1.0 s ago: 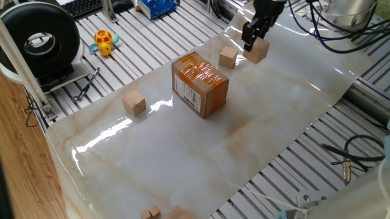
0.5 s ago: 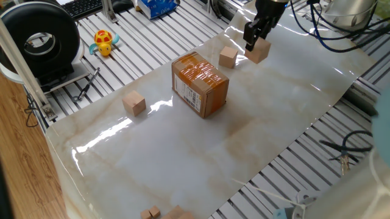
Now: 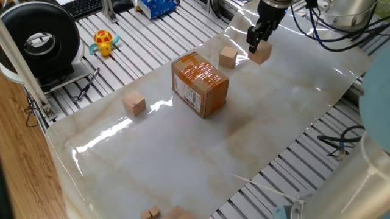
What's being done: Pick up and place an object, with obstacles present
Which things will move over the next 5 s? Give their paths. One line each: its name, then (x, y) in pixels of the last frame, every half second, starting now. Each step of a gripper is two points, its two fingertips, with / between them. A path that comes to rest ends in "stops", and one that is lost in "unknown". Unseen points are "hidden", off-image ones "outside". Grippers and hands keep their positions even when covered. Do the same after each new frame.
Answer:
wooden cube: (260, 52) (257, 57) (256, 61) (252, 67) (250, 68) (248, 69) (247, 70) (247, 71) stops
gripper: (256, 48)/(256, 48) (253, 53)/(254, 53) (252, 58)/(252, 57) (248, 64)/(249, 64) (246, 65)/(248, 65) (243, 67)/(247, 64) (242, 68)/(248, 64) (240, 69)/(248, 64) (238, 70)/(249, 62) (237, 69)/(248, 61) (240, 65)/(252, 57)

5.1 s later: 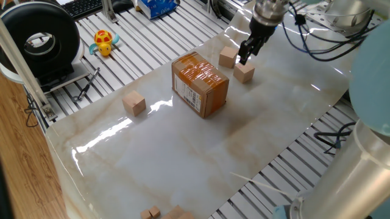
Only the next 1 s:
gripper: (243, 62)/(253, 55) (252, 54)/(252, 53) (249, 49)/(249, 49)

